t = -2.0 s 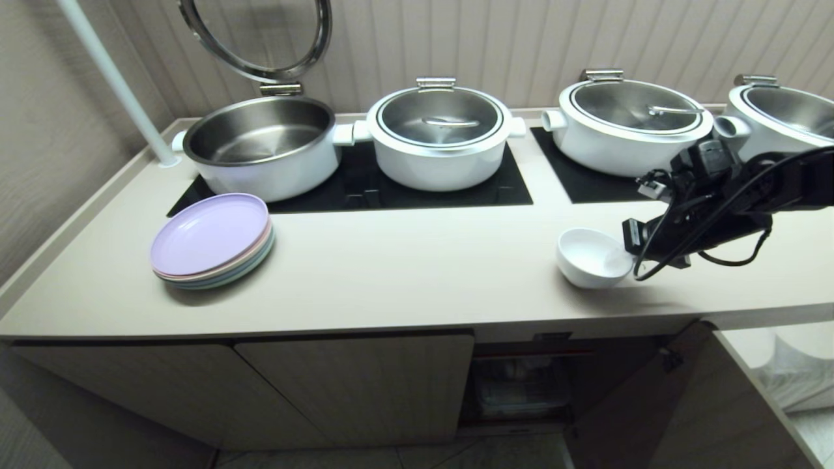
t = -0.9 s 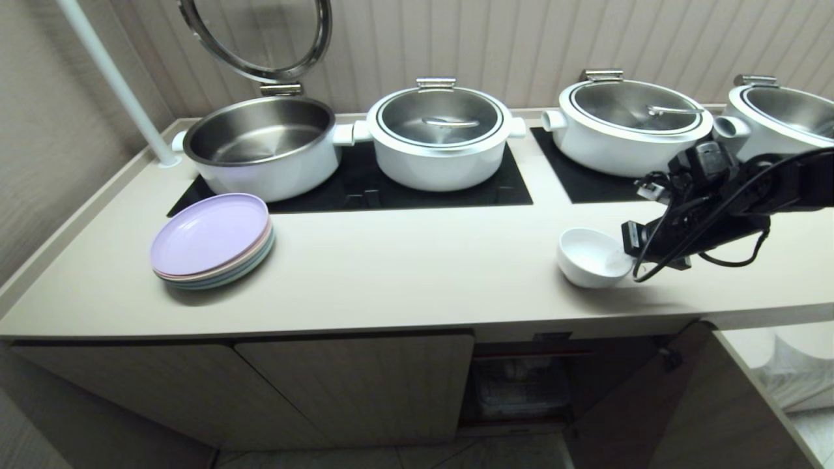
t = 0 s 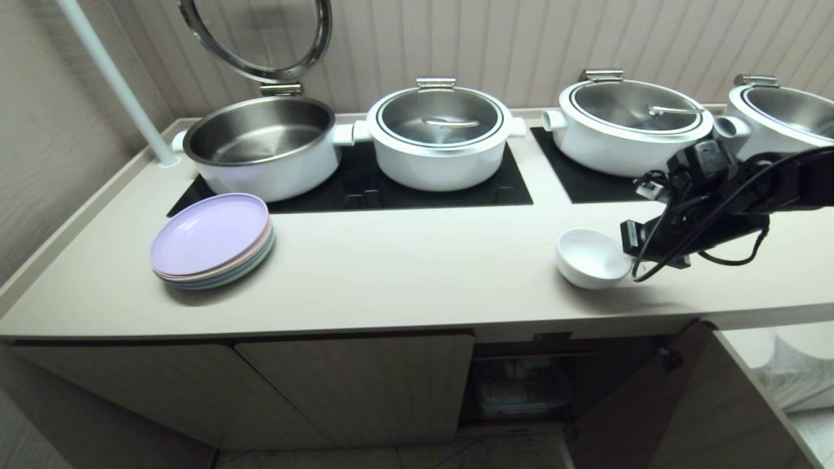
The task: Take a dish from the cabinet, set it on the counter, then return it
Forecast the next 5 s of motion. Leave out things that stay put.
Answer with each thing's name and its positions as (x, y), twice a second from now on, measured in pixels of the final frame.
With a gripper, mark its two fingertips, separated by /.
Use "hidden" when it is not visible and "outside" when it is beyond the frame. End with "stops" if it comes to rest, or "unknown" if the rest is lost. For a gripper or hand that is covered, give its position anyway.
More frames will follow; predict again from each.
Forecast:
robot's right gripper: (610, 261)/(615, 262) (596, 256)/(624, 262) (591, 250)/(631, 259) (594, 247)/(638, 251) (602, 241)/(651, 238) (616, 234)/(668, 229) (654, 223)/(663, 222) (699, 231)/(701, 230) (769, 325)/(771, 324) (820, 424)/(822, 423) outside

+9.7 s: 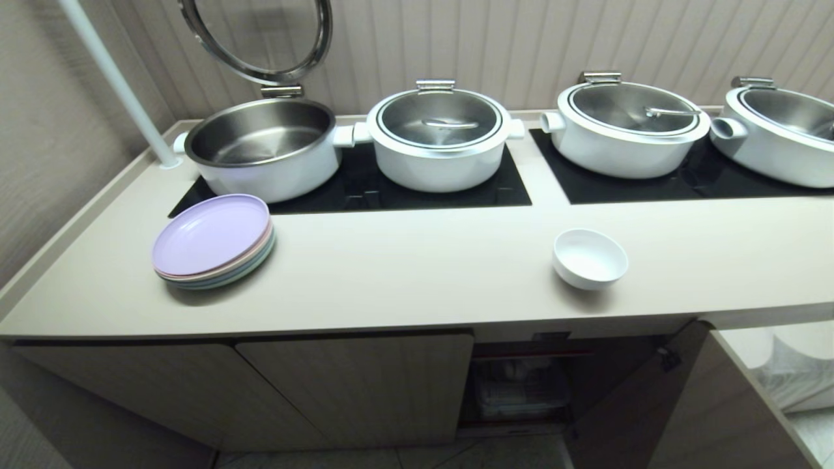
robot's right gripper: outside outside (808, 319)/(811, 319) (745, 281)/(748, 281) (701, 255)/(703, 254) (674, 267)/(676, 266) (651, 239)/(653, 238) (639, 228)/(640, 228) (628, 230)/(638, 228) (611, 230)/(647, 223) (602, 235)/(647, 226)

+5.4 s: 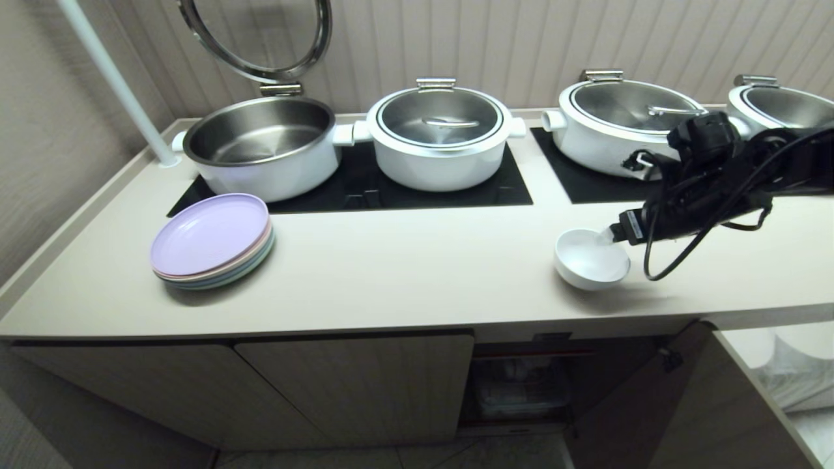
robot's right gripper: (596, 244)/(643, 235) (587, 254)/(632, 245) (585, 261)/(630, 252) (585, 265)/(632, 256) (582, 264)/(628, 255) (580, 262)/(626, 253) (584, 259)/(615, 252) (597, 255)/(603, 254) (599, 257)/(605, 256) (605, 264)/(611, 263) (613, 266)/(618, 266)

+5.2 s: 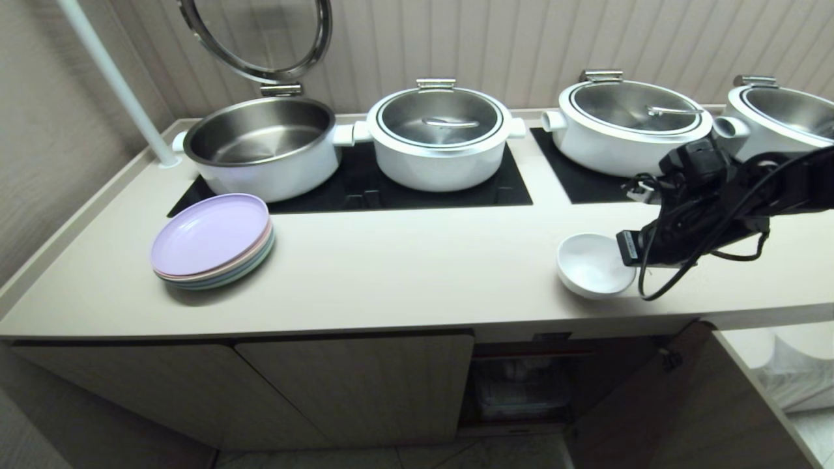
small white bowl: (597, 266) (605, 272) (613, 279) (634, 306) (663, 342) (678, 379) (704, 409) (736, 432) (754, 452) (754, 468) (752, 468)
robot's right gripper: (615, 267)/(620, 267) (623, 270)/(628, 271) (632, 281)/(637, 282) (650, 306)/(656, 307) (685, 344)/(691, 345) (706, 384)/(713, 386) (731, 415)/(739, 417) (769, 445)/(777, 447) (791, 467)/outside outside outside

